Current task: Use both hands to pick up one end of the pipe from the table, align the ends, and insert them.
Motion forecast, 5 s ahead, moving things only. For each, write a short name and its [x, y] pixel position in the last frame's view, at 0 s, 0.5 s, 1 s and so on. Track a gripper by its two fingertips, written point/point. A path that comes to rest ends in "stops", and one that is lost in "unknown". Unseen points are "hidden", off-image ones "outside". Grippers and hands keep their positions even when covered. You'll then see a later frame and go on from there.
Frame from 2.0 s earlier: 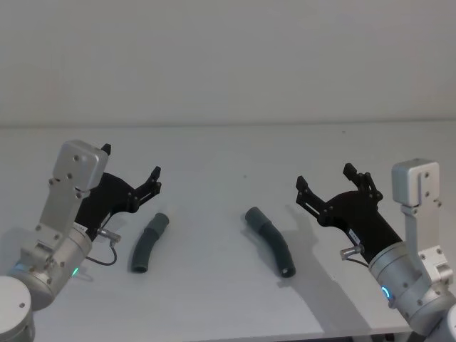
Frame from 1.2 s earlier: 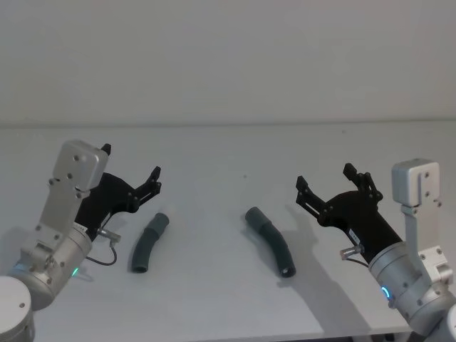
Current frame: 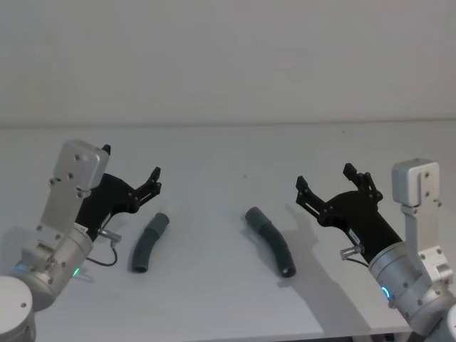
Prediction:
robot's left gripper: [110, 147]/[157, 170] [106, 164]/[154, 183] [92, 191]/[143, 207] [87, 202]/[138, 219] [98, 208]/[145, 226] [112, 211]/[157, 231] [123, 214]/[167, 233] [128, 216]/[172, 233] [138, 218]/[180, 235] [148, 227]/[173, 237] [150, 233]/[167, 239]

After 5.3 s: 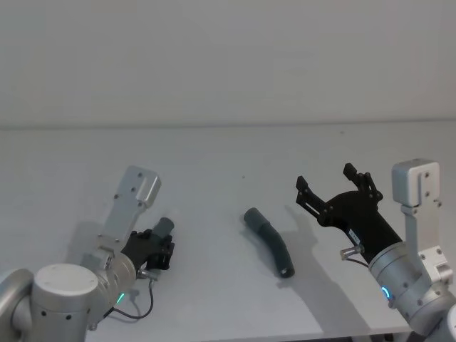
gray hose with white connector: [155, 239] [159, 231] [162, 222] [161, 216] [153, 216] [122, 236] [98, 242] [92, 246] [100, 246] [112, 242] [119, 240]
robot's left gripper: [151, 234]/[166, 239] [152, 233]/[166, 239] [160, 213]/[174, 220] [168, 196]/[181, 206] [162, 204]/[172, 217] [129, 228]/[134, 245] [100, 236]/[103, 253] [101, 239]/[103, 255] [111, 237]/[114, 253] [125, 234]/[128, 250] [136, 231]/[139, 247]

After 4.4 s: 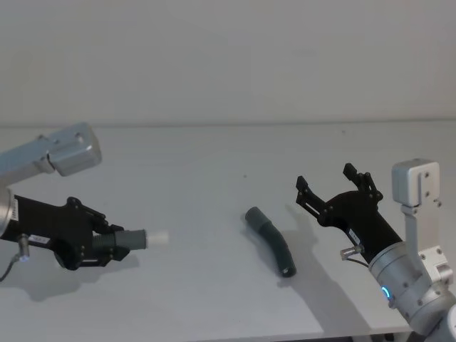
gray hose with white connector: [110, 243] [118, 240] [125, 238] stops
gray hose with open socket: [273, 240] [273, 240] [273, 240] [273, 240] [273, 240] [273, 240] [279, 237] [281, 236] [278, 228] [270, 216] [262, 207]
robot's left gripper: [121, 234]/[124, 250] [134, 231]/[137, 247] [139, 229]/[142, 245] stops
robot's right gripper: [300, 179]/[346, 165] [300, 179]/[346, 165] [297, 183]/[343, 169] [284, 205]/[326, 187] [261, 230]/[298, 207] [262, 236]/[297, 214] [268, 238]/[295, 222] [276, 235]/[286, 228] [274, 228]/[283, 222] [265, 211]/[273, 203] [254, 208]/[260, 197]

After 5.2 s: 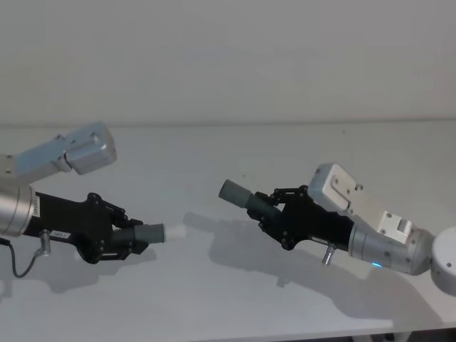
gray hose with open socket: [259, 207] [250, 219] [244, 240] [240, 242] [239, 242] [242, 237] [241, 234] [239, 229] [237, 231] [232, 230] [230, 227]
robot's right gripper: [250, 210]/[256, 198] [243, 222]/[246, 208] [237, 244]/[237, 229] [231, 254]/[229, 239] [232, 244]/[231, 229] [236, 241]/[235, 227] [235, 239]/[234, 225] [233, 234]/[232, 220] [231, 236]/[230, 223] [225, 234]/[225, 221] [219, 229]/[219, 215]

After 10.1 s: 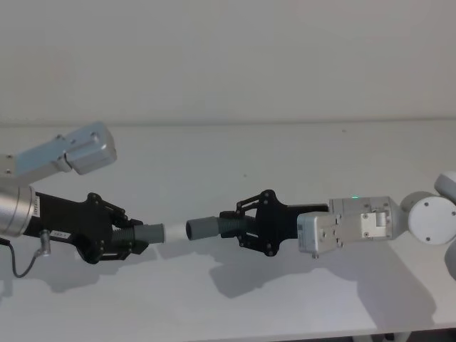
gray hose with open socket: [229, 226] [228, 226] [227, 227] [226, 226] [225, 223] [226, 223] [227, 226] [225, 226] [219, 228] [215, 226] [212, 224]
robot's right gripper: [221, 231]/[221, 218] [221, 232]/[220, 218] [220, 233]/[219, 219] [218, 234]/[217, 220] [218, 228]/[217, 215] [219, 229]/[218, 215] [220, 232]/[219, 218] [217, 232]/[216, 218] [212, 234]/[211, 220] [208, 232]/[207, 218] [204, 230]/[203, 215]

